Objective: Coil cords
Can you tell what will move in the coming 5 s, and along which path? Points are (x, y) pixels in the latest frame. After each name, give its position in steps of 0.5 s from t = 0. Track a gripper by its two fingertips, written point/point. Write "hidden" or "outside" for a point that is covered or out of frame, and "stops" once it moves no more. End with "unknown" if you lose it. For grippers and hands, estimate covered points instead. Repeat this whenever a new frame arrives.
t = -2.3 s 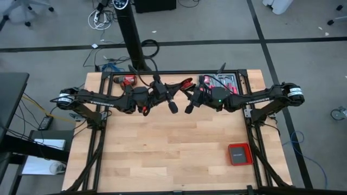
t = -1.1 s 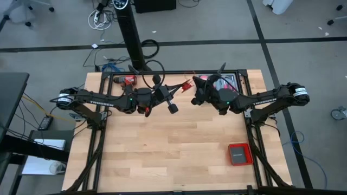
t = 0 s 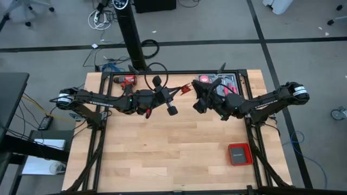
black spool of red wire: (186, 89) (186, 89) (187, 88) (185, 81) stops
robot's left gripper: (180, 88)/(180, 88) (181, 88)/(181, 88) (182, 87)/(182, 87) (179, 80)/(179, 80) (179, 80)/(179, 80) (180, 81)/(180, 81) (180, 79)/(180, 79) (180, 80)/(180, 80) stops
robot's right gripper: (192, 82)/(194, 80) (188, 86)/(189, 84) (185, 91)/(187, 89) (177, 90)/(179, 88) (175, 95)/(175, 93) (177, 97)/(177, 95) (183, 109)/(183, 106) (186, 103)/(187, 101) (184, 103)/(184, 101) (182, 104)/(182, 102) (182, 109)/(182, 107)

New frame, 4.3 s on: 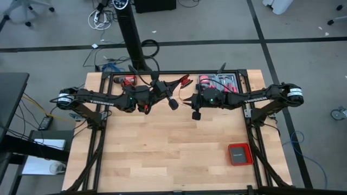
black spool of red wire: (185, 81) (186, 82) (186, 82) (186, 81) (186, 80) (186, 80) (187, 82) (186, 87) (182, 91) (178, 95) (179, 93)
robot's left gripper: (180, 81)/(180, 81) (180, 82)/(180, 82) (180, 81)/(180, 81) (180, 80)/(180, 80) (180, 79)/(180, 79) (180, 79)/(180, 79) (181, 80)/(181, 80) (181, 89)/(181, 89) (178, 95)/(178, 95) stops
robot's right gripper: (183, 103)/(183, 101) (182, 106)/(182, 104) (182, 109)/(182, 107) (182, 110)/(182, 108) (182, 110)/(182, 108) (184, 106)/(184, 106) (188, 97)/(188, 97) (204, 83)/(204, 83) (210, 78)/(210, 78) (203, 82)/(203, 82) (194, 82)/(194, 82)

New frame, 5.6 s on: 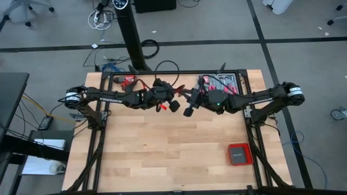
black spool of red wire: (181, 90) (184, 85) (188, 80) (190, 76) (189, 74) (191, 81) (192, 85) (191, 83) (191, 80) (190, 76) (191, 77)
robot's left gripper: (177, 90)/(177, 90) (180, 82)/(180, 82) (184, 80)/(184, 80) (186, 77)/(186, 77) (186, 75)/(186, 75) (186, 78)/(186, 78) (188, 86)/(188, 86) (185, 80)/(185, 80) (185, 77)/(185, 77) stops
robot's right gripper: (179, 90)/(179, 90) (180, 89)/(180, 89) (180, 92)/(180, 92) (182, 94)/(182, 94) (188, 95)/(188, 95) (208, 84)/(208, 84) (199, 77)/(199, 77) (192, 77)/(192, 77) (184, 81)/(184, 81) (182, 85)/(183, 83) (182, 84)/(184, 81)

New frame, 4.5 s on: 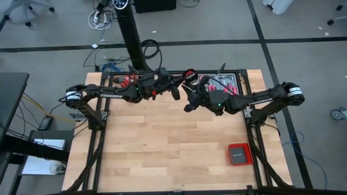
robot's right gripper: (182, 85)/(183, 83) (182, 84)/(184, 81) (182, 87)/(184, 84) (192, 97)/(194, 94) (189, 101)/(190, 99) (183, 100)/(183, 98) (179, 100)/(179, 98) (178, 99)/(179, 97) stops

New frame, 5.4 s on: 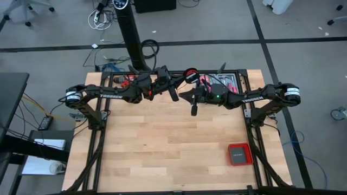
black spool of red wire: (191, 76) (191, 76) (191, 76) (192, 77) (192, 77) (192, 76) (192, 77) (192, 77) (191, 78) (191, 82) (189, 86)
robot's left gripper: (187, 75)/(187, 75) (187, 75)/(187, 75) (187, 76)/(187, 76) (187, 76)/(187, 76) (187, 76)/(187, 76) (187, 76)/(187, 76) (187, 77)/(187, 77) (187, 77)/(187, 77) (188, 77)/(188, 77) (187, 81)/(187, 81) (186, 83)/(186, 83)
robot's right gripper: (179, 95)/(179, 94) (179, 96)/(179, 96) (179, 96)/(179, 94) (179, 91)/(180, 88) (179, 91)/(180, 88) (177, 89)/(177, 88) (177, 92)/(177, 90) (177, 93)/(177, 92) (178, 94)/(178, 94) (188, 89)/(188, 89) (193, 86)/(193, 86)

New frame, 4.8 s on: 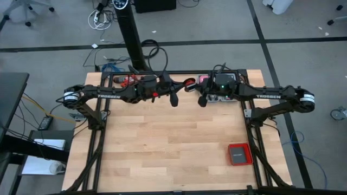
black spool of red wire: (190, 85) (188, 87) (182, 88) (183, 85) (185, 82) (187, 81) (189, 82) (190, 84) (188, 90) (187, 94) (187, 93)
robot's left gripper: (186, 84)/(186, 84) (184, 85)/(184, 85) (177, 87)/(177, 87) (178, 84)/(178, 84) (180, 83)/(180, 83) (184, 82)/(184, 82) (184, 83)/(184, 83) (186, 84)/(186, 84) (183, 89)/(183, 89) (183, 95)/(183, 95) (182, 93)/(182, 93)
robot's right gripper: (192, 86)/(192, 86) (195, 83)/(195, 83) (194, 83)/(194, 83) (185, 85)/(185, 85) (182, 86)/(182, 86) (181, 90)/(181, 88) (181, 94)/(182, 91) (185, 101)/(185, 99) (186, 98)/(187, 96) (184, 104)/(184, 102) (183, 105)/(183, 102)

